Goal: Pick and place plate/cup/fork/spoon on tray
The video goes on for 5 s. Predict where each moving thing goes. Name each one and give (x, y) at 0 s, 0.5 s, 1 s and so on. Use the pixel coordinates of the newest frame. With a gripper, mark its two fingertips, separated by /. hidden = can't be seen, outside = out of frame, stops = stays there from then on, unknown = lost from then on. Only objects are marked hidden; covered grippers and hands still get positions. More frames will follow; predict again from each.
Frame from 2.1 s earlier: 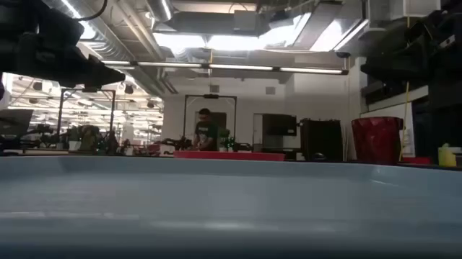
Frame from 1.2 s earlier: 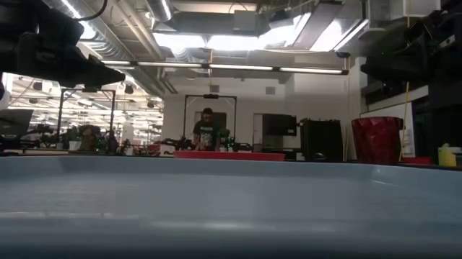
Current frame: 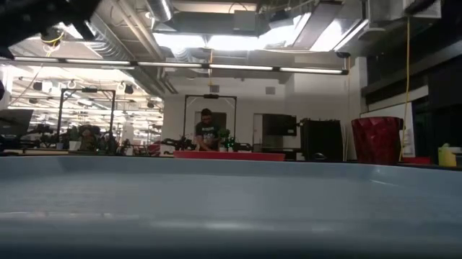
robot's left gripper: outside outside (151, 15)/(152, 12) (181, 48)/(180, 49) (191, 99)/(188, 103) (198, 109)/(196, 113) (192, 119)/(186, 124) (186, 128)/(179, 133) (186, 135)/(179, 139) (187, 144)/(179, 150) (186, 149)/(178, 155)
robot's right gripper: outside outside (320, 8)/(319, 10) (279, 74)/(276, 75) (263, 122)/(259, 121) (263, 129)/(260, 127) (266, 130)/(263, 130) (274, 131)/(269, 131) (273, 130)/(267, 130) (269, 129)/(263, 129) (269, 129)/(263, 129)

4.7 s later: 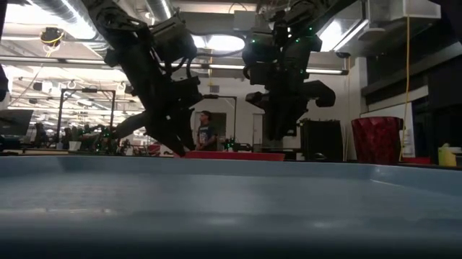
red plate: (230, 158) (230, 158) (230, 158) (230, 158) (230, 158) (229, 157) (228, 157) (228, 152) (232, 127) (233, 110) (234, 98)
robot's left gripper: (188, 143)/(181, 149) (186, 152)/(178, 158) (187, 152)/(179, 157) (188, 151)/(180, 157) (190, 150)/(182, 156) (190, 150)/(183, 155) (189, 151)/(185, 154) (190, 146)/(190, 146) (195, 111)/(195, 111) (186, 91)/(186, 91) (181, 65)/(179, 65)
robot's right gripper: (269, 129)/(263, 129) (266, 128)/(260, 128) (264, 134)/(257, 134) (264, 140)/(257, 140) (265, 153)/(259, 152) (265, 153)/(258, 153) (259, 152)/(259, 152) (261, 149)/(261, 148) (267, 117)/(266, 117) (283, 99)/(283, 99) (313, 84)/(313, 84)

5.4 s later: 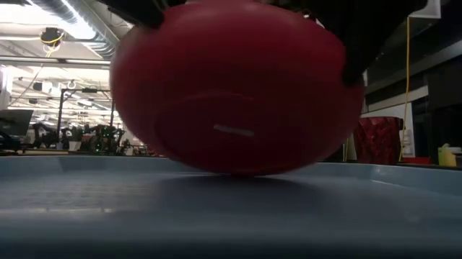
red plate: (237, 88) (215, 108) (220, 88) (213, 115) (209, 167) stops
robot's left gripper: (183, 42)/(173, 36) (153, 9)/outside (154, 13)/outside (153, 14)/outside (162, 18)/(147, 4) (147, 14)/outside outside outside (72, 1)/outside (83, 3)/outside (88, 22)/(78, 16)
robot's right gripper: (334, 74)/(334, 74) (368, 114)/(367, 114) (429, 100)/(408, 102) (440, 76)/(395, 83) outside outside outside outside outside outside outside

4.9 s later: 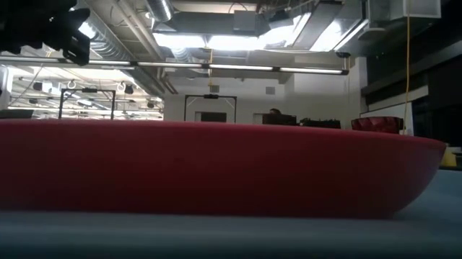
robot's left gripper: (88, 12)/(78, 4) (93, 46)/(84, 43) (87, 48)/(76, 43) stops

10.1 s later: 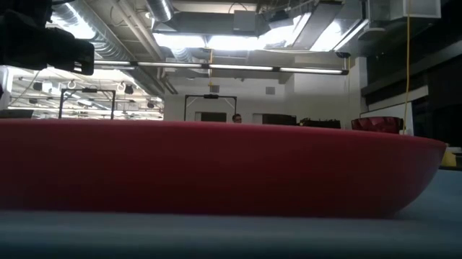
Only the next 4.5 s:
white plastic utensil: hidden hidden hidden hidden hidden (455, 135) (455, 147) (454, 169) (454, 191) (453, 195)
robot's right gripper: outside outside outside outside outside outside (410, 132)/(411, 132) (401, 170)/(402, 170) (403, 172)/(405, 172) (402, 172)/(409, 173)

